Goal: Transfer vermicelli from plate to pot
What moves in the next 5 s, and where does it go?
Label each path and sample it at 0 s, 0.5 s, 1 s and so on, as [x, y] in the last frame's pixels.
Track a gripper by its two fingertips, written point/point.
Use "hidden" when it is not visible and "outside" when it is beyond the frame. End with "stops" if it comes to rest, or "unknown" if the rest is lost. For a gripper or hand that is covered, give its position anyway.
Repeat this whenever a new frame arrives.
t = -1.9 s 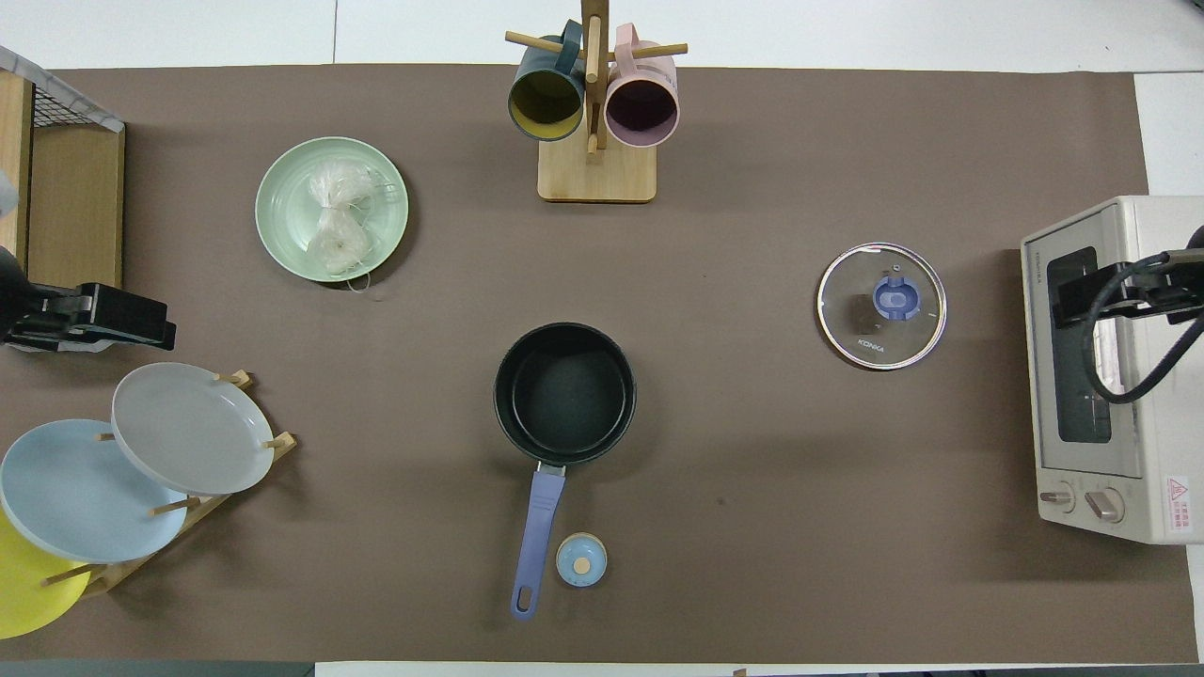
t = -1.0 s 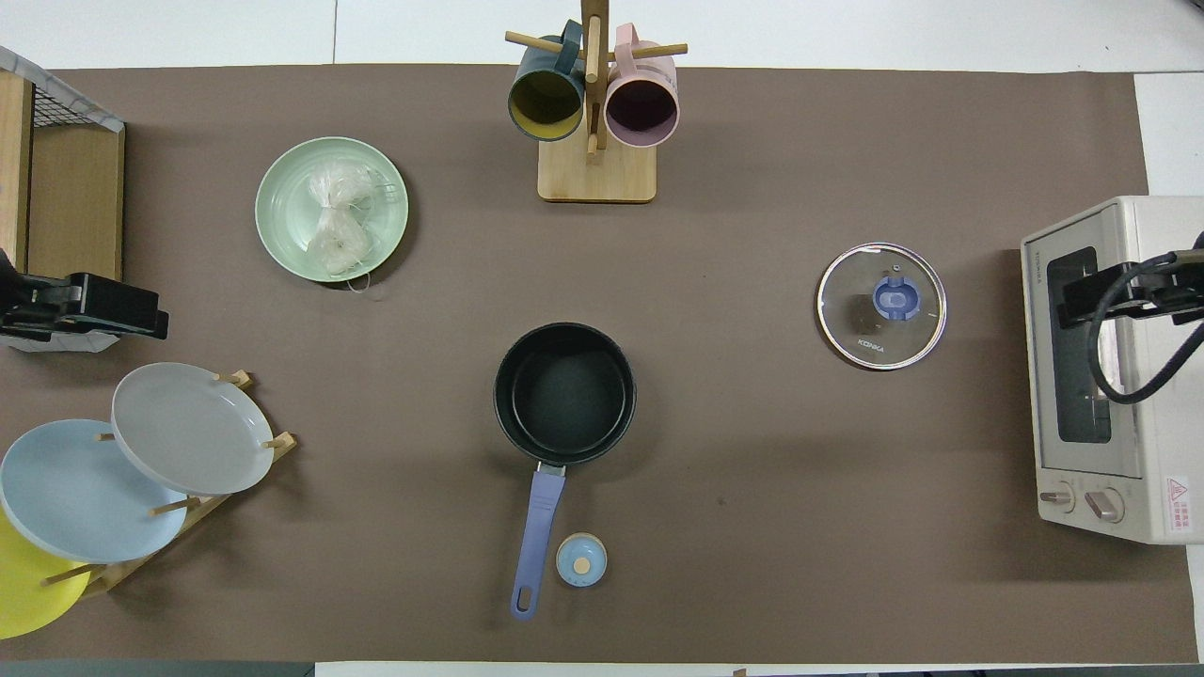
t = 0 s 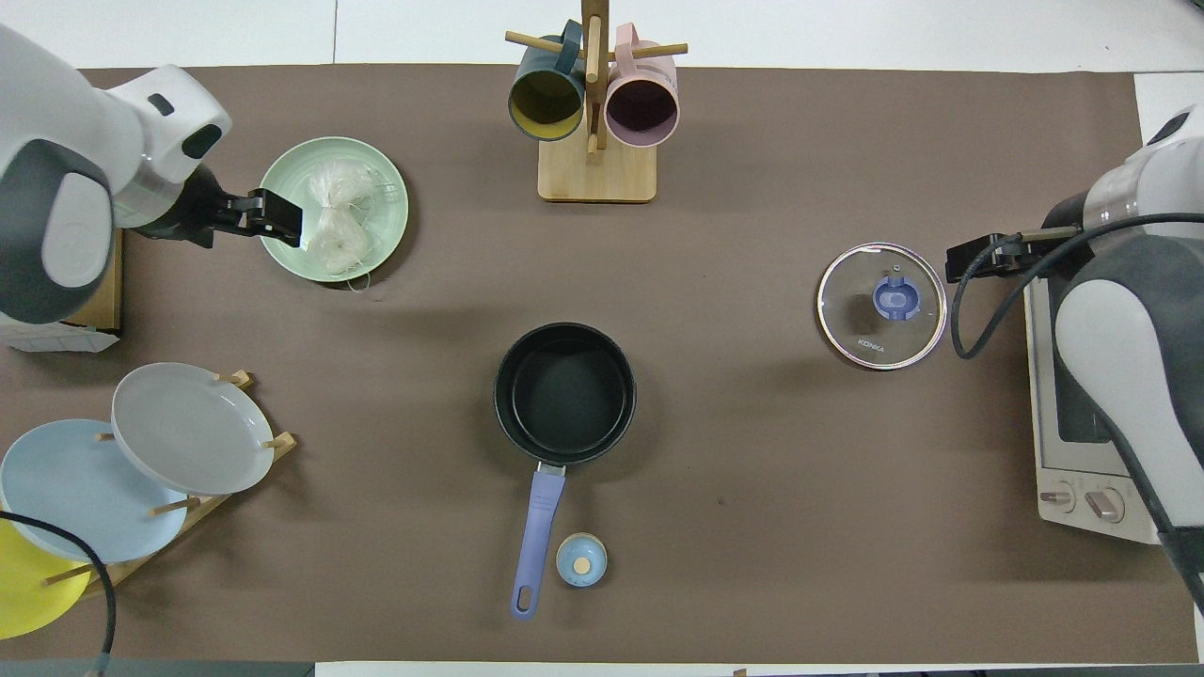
white vermicelli bundle: [340, 214] [340, 214] [340, 214] [340, 214] [339, 212] [407, 272] [516, 372] [571, 415] [574, 406] [567, 403] hidden
glass lid with blue knob: [880, 307] [880, 307] [880, 307] [880, 307] [880, 307] [879, 305] [880, 300] [899, 272] [890, 265] [823, 286] hidden
robot's left gripper: [288, 234]/[206, 236] [357, 217]/[290, 215] [368, 220]/[303, 214] [352, 224]/[323, 221] [338, 213]/[326, 213] [362, 249]/[348, 253] [533, 390]/[518, 393] [569, 417]/[556, 419] [574, 395]/[561, 398] [551, 372]/[478, 383] [342, 311]/[253, 324]
robot's right gripper: [1036, 267]/[952, 272] [978, 262]/[901, 270] [946, 280]/[876, 292] [923, 290]/[859, 303] [915, 292]/[859, 304] [910, 291]/[862, 301] [908, 289]/[864, 299] [933, 253]/[885, 263] [918, 245]/[865, 261] [841, 266]/[783, 282] [654, 322]/[595, 333]

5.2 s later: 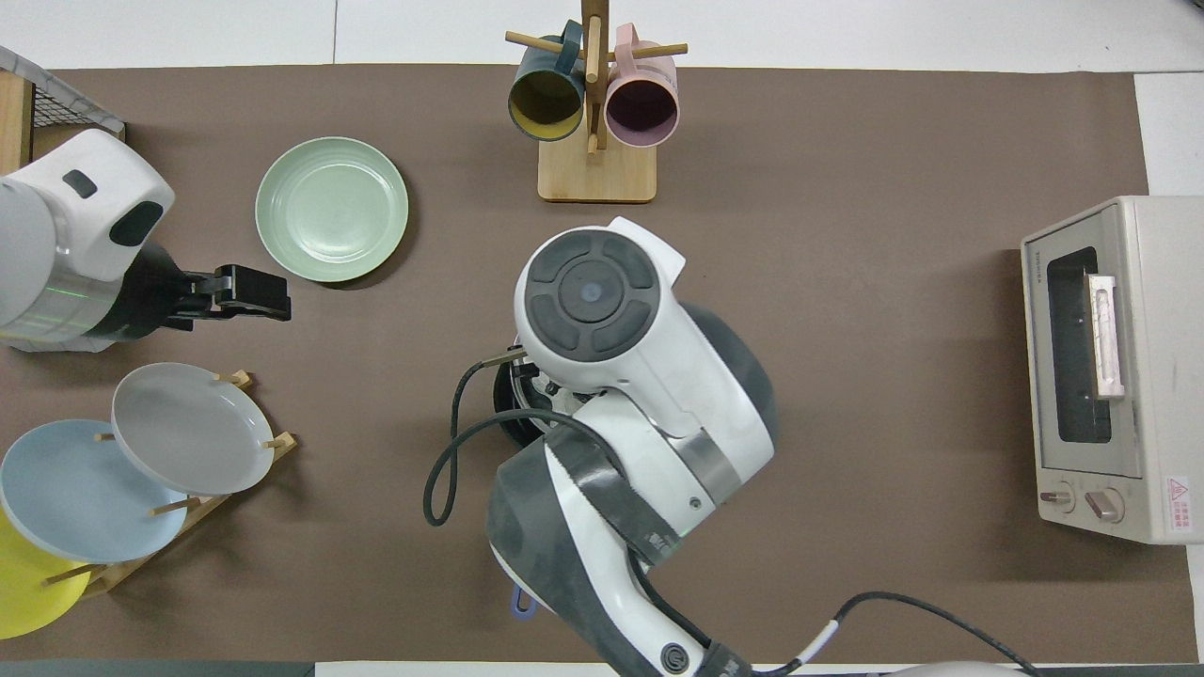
robot's left gripper: [283, 304]/[191, 316] [212, 320]/[114, 324] [154, 345]/[41, 350] [153, 331]/[39, 336] [162, 320]/[54, 328] [174, 301]/[69, 307] [182, 297]/[79, 301] [181, 298]/[78, 303] [175, 298]/[71, 303] stops
robot's right gripper: [617, 348]/[561, 360] [587, 372]/[536, 382] [589, 373]/[537, 382] [590, 378]/[538, 385] [586, 385]/[535, 389] [603, 365]/[532, 369] [831, 274]/[744, 269] [1067, 286]/[969, 278] [1149, 306]/[1045, 296] [1154, 310]/[1052, 299] [1182, 313]/[1080, 299]

